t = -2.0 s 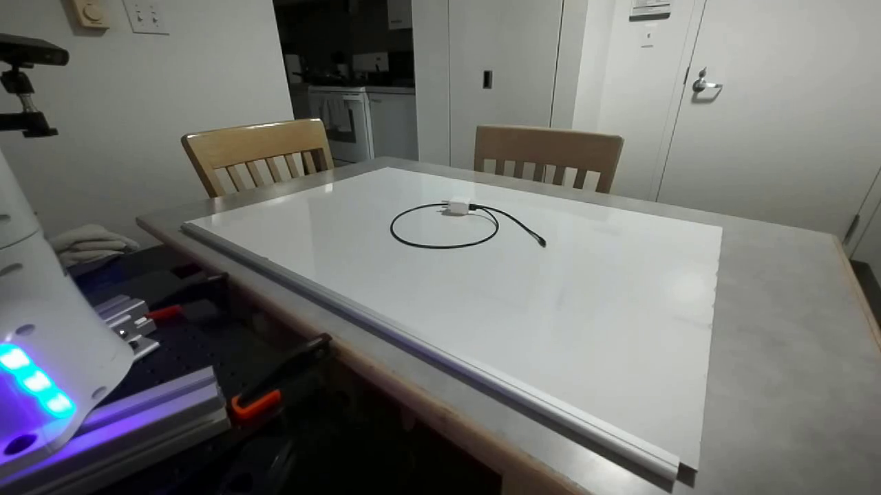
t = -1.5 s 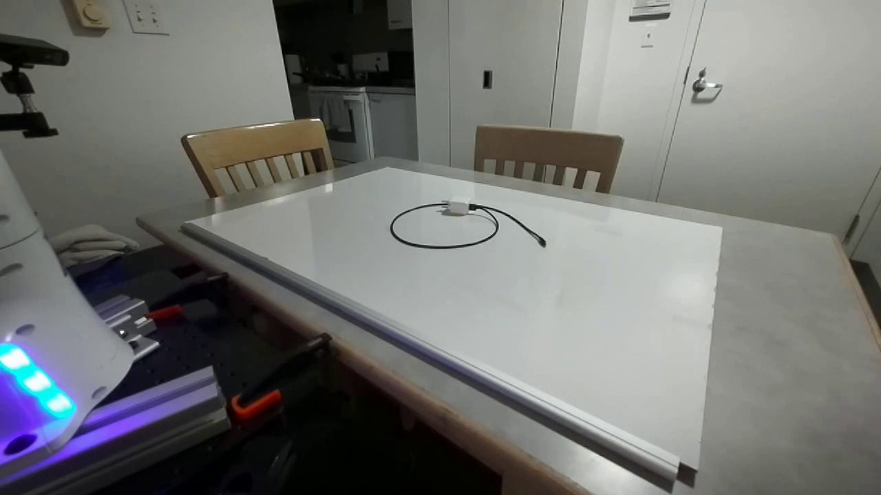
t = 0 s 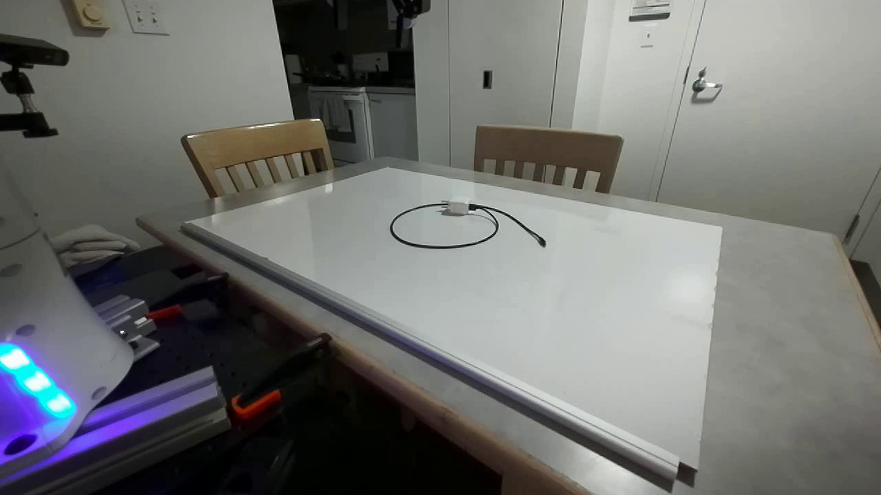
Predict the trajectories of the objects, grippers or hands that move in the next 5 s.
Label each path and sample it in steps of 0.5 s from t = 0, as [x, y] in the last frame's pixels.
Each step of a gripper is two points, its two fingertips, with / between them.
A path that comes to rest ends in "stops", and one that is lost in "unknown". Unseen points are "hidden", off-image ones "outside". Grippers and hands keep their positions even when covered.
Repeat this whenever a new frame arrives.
gripper: [404, 47]/[348, 30] [443, 65]/[385, 54] [486, 95]/[428, 87] [487, 95]/[429, 88] [497, 122]/[439, 117] [519, 154]/[464, 152] [527, 159]/[472, 159] [529, 162]/[475, 166] [542, 181]/[492, 192] [559, 198]/[514, 212] [566, 195]/[526, 210]

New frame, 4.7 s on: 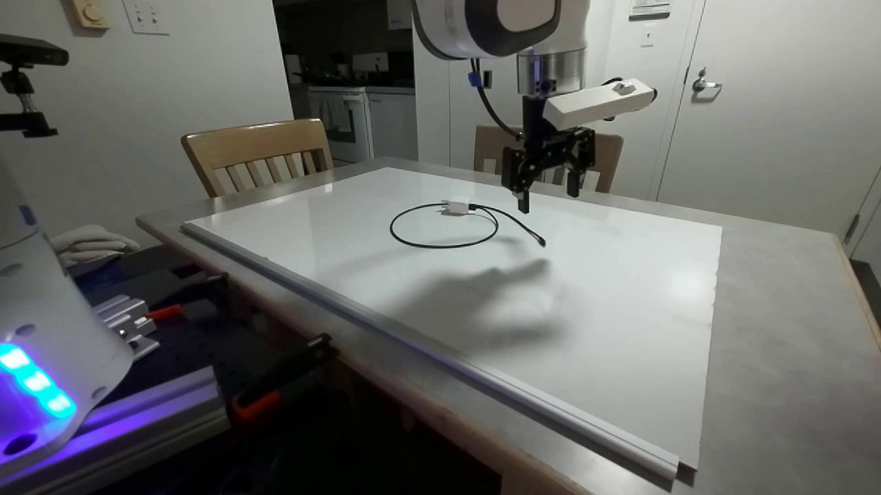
gripper: [570, 194]/[527, 210] [560, 199]/[521, 213] [556, 216]/[515, 226] [551, 223]/[511, 232] [549, 230]/[509, 238] [550, 234]/[509, 242] [555, 234]/[514, 242] [559, 236]/[519, 243] [558, 237]/[525, 243] [553, 238]/[540, 241] [550, 237]/[547, 238]

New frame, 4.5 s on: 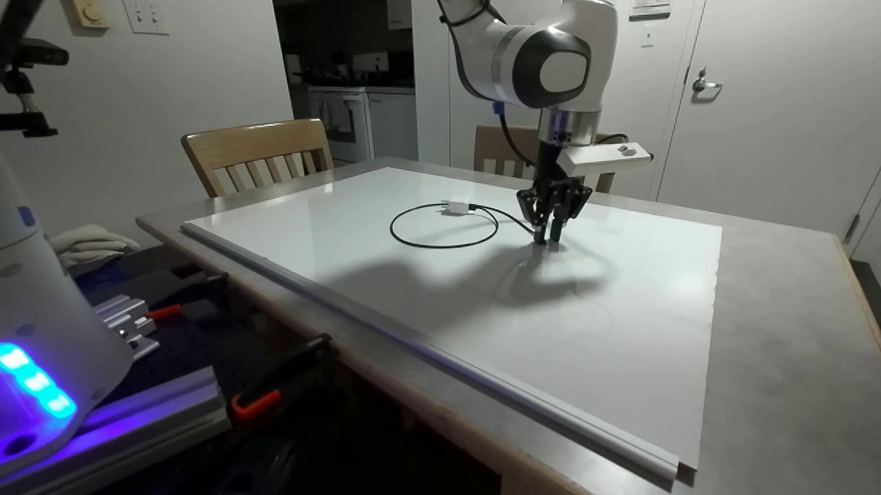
black charging cable: [463, 227] [463, 225] [463, 223] [462, 221] [461, 221] [461, 219] [455, 217] [445, 216] [438, 212] stops
gripper: [554, 238]/[539, 241] [549, 238]/[547, 238] [556, 219]/[553, 219] [548, 207]/[546, 208] [548, 207]/[546, 208] [551, 195]/[549, 196] [542, 181]/[541, 182] [522, 183]/[521, 183] [508, 167]/[507, 167] stops

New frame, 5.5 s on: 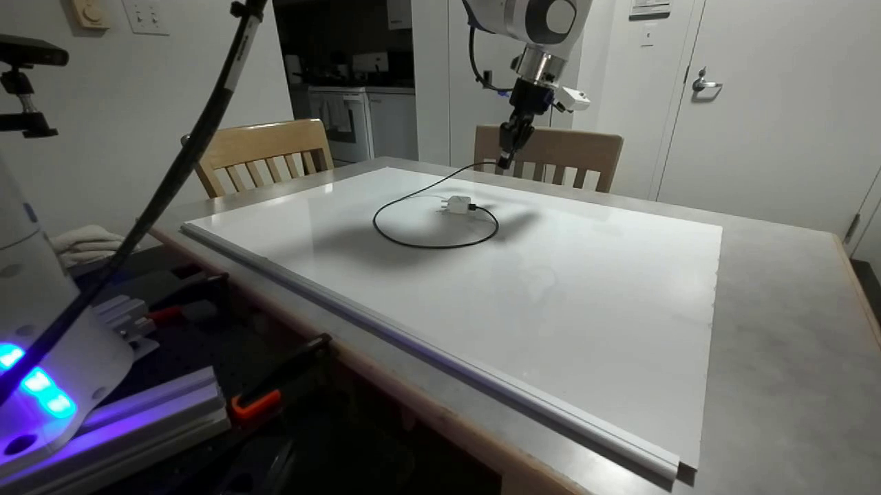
black charging cable: [435, 212] [425, 212] [419, 212] [413, 213] [410, 213] [406, 213] [405, 213] [403, 213] [398, 213] stops
gripper: [505, 168]/[504, 168] [477, 162]/[476, 162] [459, 165]/[458, 165] [453, 164]/[453, 164] [441, 159]/[441, 159] [425, 156]/[425, 156] [420, 156]/[420, 156] [418, 156]/[418, 156] [404, 154]/[404, 154] [393, 156]/[393, 156] [395, 156]/[396, 156]

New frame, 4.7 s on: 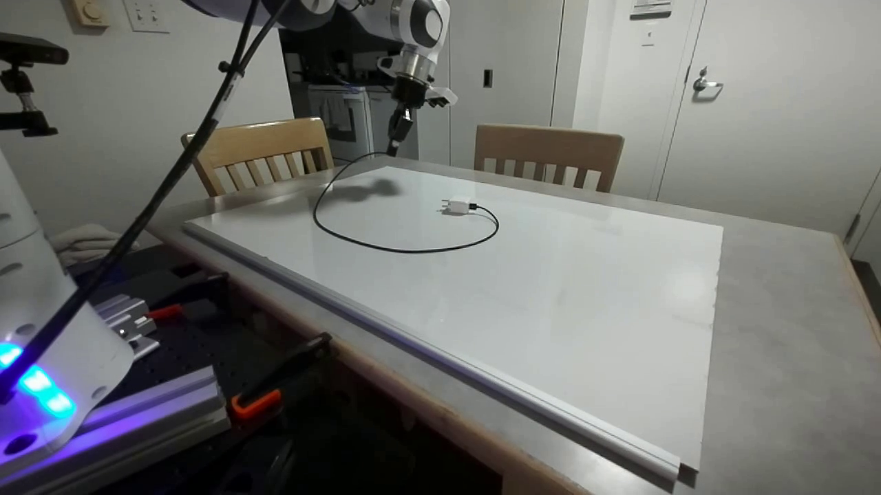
gripper: [392, 157]/[392, 157] [397, 152]/[398, 153] [401, 152]/[402, 152] [400, 153]/[401, 153] [387, 157]/[388, 157] [388, 157]/[390, 157] [389, 157]/[391, 158] [388, 156]/[390, 156] [368, 149]/[369, 149] [358, 147]/[360, 148] [342, 146]/[344, 147]

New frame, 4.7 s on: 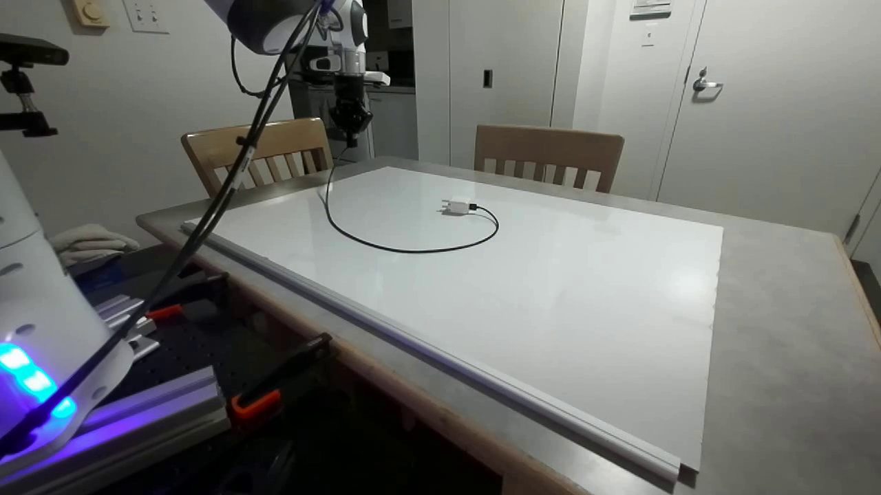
gripper: [352, 146]/[354, 147] [334, 148]/[336, 148] [320, 154]/[322, 154] [318, 153]/[332, 155] [328, 147]/[355, 151] [334, 144]/[360, 148] [335, 146]/[360, 149] [353, 158]/[369, 155] [361, 161]/[367, 155] [361, 162]/[367, 156] [384, 170]/[380, 162]

